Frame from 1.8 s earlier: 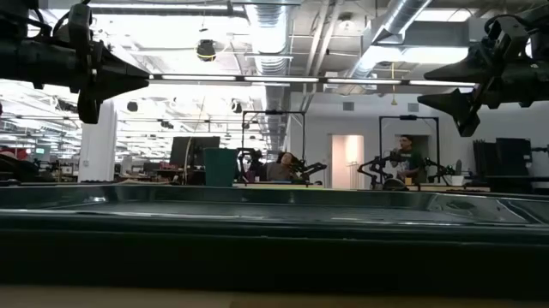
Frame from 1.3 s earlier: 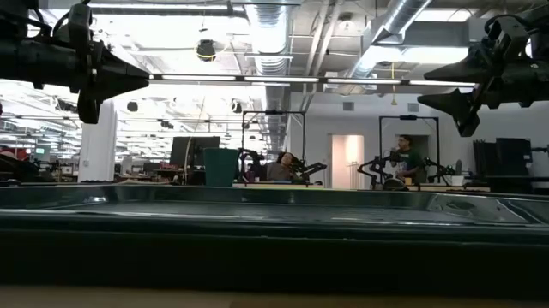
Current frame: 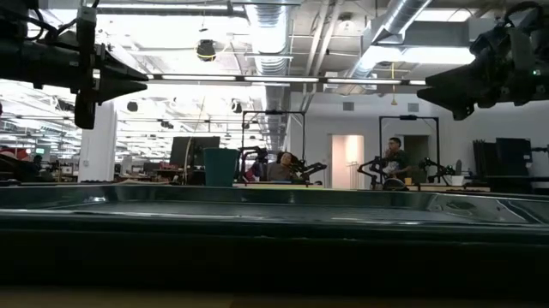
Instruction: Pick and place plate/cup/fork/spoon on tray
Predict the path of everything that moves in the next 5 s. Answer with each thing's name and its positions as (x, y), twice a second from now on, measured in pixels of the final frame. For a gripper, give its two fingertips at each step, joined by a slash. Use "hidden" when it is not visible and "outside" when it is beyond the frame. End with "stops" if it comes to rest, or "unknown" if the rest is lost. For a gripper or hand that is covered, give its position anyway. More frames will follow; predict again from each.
robot's left gripper: (147, 85)/(148, 80) (141, 32)/(139, 18) outside (218, 17)/(228, 2) (228, 66)/(239, 53) (240, 113)/(257, 102) (212, 130)/(230, 126) (204, 138)/(222, 135) (201, 148)/(219, 145) (202, 151)/(216, 148) (204, 162)/(210, 161)
robot's right gripper: (428, 81)/(419, 95) (431, 30)/(421, 57) (450, 0)/(438, 29) (424, 36)/(423, 63) (394, 66)/(407, 82) (397, 116)/(415, 124) (395, 127)/(414, 133) stops

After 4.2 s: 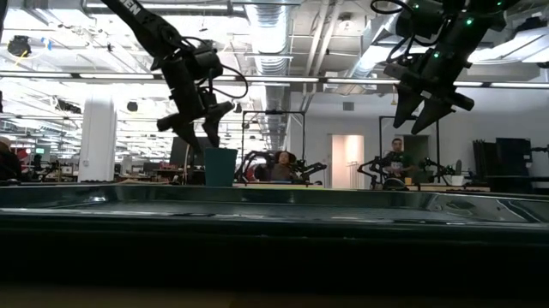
dark teal cup: (220, 168) (222, 163) (224, 159) (226, 155) (188, 112) (171, 120) (160, 140) (149, 160) stops
robot's left gripper: (201, 150)/(216, 148) (203, 156)/(214, 154) (212, 154)/(213, 154) (219, 138)/(220, 138) (193, 84)/(193, 84) (146, 131)/(146, 131) (145, 136)/(145, 136) (141, 137)/(146, 136) (143, 131)/(158, 128) (175, 85)/(189, 76) (195, 48)/(209, 36)
robot's right gripper: (394, 126)/(412, 132) (394, 126)/(412, 132) (394, 126)/(412, 132) (394, 126)/(412, 132) (395, 126)/(412, 132) (395, 126)/(412, 132) (395, 126)/(412, 133) (395, 126)/(412, 133) (394, 125)/(410, 132) (413, 128)/(430, 140) (459, 130)/(480, 142)

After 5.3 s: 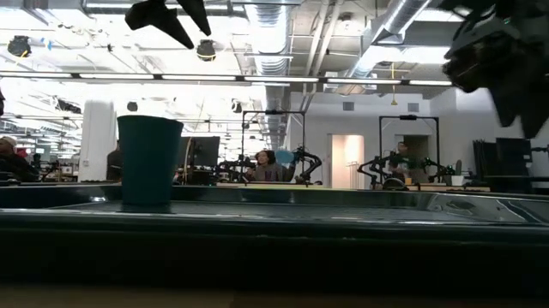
lime green plate: (284, 188) (284, 188) (284, 188) (284, 188) (284, 188) (284, 188) (284, 188) (284, 188) (288, 180) (291, 152) (292, 113)
robot's left gripper: (195, 48)/(210, 37) (196, 57)/(210, 48) (199, 63)/(211, 52) (198, 66)/(210, 57) (198, 67)/(209, 59) (197, 68)/(209, 59) (197, 68)/(209, 60) (203, 65)/(215, 56) (207, 74)/(220, 65) (223, 94)/(238, 77) (224, 102)/(237, 81)
robot's right gripper: (508, 125)/(535, 137) outside outside (440, 150)/(478, 162) (355, 166)/(378, 178) (334, 187)/(355, 198) (342, 193)/(347, 195) (340, 191)/(341, 191) (334, 171)/(334, 171) (334, 136)/(334, 136) (340, 95)/(340, 95)

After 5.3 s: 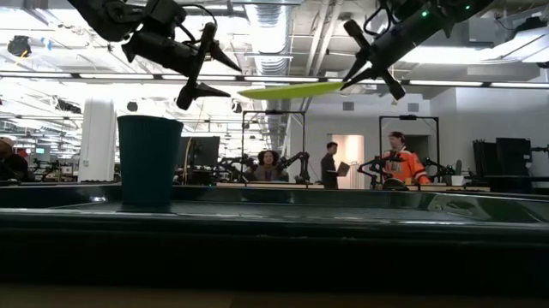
lime green plate: (292, 90) (288, 87) (285, 84) (279, 59) (270, 18) hidden hidden hidden (76, 136) (92, 140) (99, 148)
robot's left gripper: (232, 94)/(242, 71) (245, 95)/(253, 72) (249, 86)/(250, 84) (250, 84)/(250, 84) (253, 45)/(253, 45) outside outside outside (24, 72)/(24, 72) (16, 86)/(17, 86) (28, 104)/(32, 102)
robot's right gripper: (340, 83)/(340, 83) (334, 78)/(334, 79) (334, 80)/(334, 80) (337, 74)/(343, 83) (372, 63)/(383, 76) (373, 88)/(384, 98) (370, 98)/(382, 107) stops

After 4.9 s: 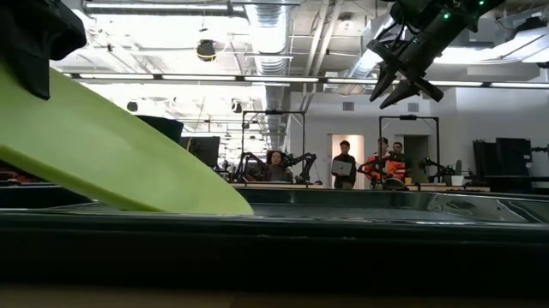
lime green plate: (99, 147) (99, 153) (111, 166) (126, 181) (141, 196) (144, 198) (144, 198) (140, 198) (135, 198) stops
robot's left gripper: (31, 104)/(35, 102) (19, 114)/(30, 109) (34, 122)/(60, 110) (31, 131)/(60, 120) (43, 128)/(68, 114) (30, 128)/(52, 115) (47, 120)/(58, 106) (57, 119)/(68, 105) (60, 117)/(71, 103) (48, 112)/(58, 96) outside
robot's right gripper: (370, 98)/(380, 106) (370, 98)/(380, 106) (370, 99)/(380, 106) (370, 98)/(379, 105) (380, 95)/(384, 106) (382, 127)/(382, 130) (387, 164)/(387, 165) (345, 182)/(345, 183) (300, 177)/(301, 179) (310, 120)/(311, 123) (504, 108)/(509, 114)

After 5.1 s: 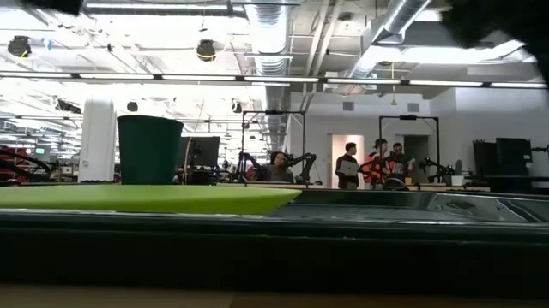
metal spoon with orange-brown handle: hidden hidden hidden hidden hidden hidden hidden hidden (457, 47) (449, 50) (437, 55)
robot's left gripper: outside outside outside (356, 10)/outside (354, 16)/outside (352, 24)/outside (347, 41)/(362, 13) (336, 55)/(351, 29) (343, 49)/(357, 23) (342, 50)/(357, 25) (339, 59)/(353, 35)
robot's right gripper: outside outside outside outside outside outside outside (481, 63)/(481, 64) (444, 50)/(444, 51) (433, 54)/(433, 55) (418, 58)/(419, 58)

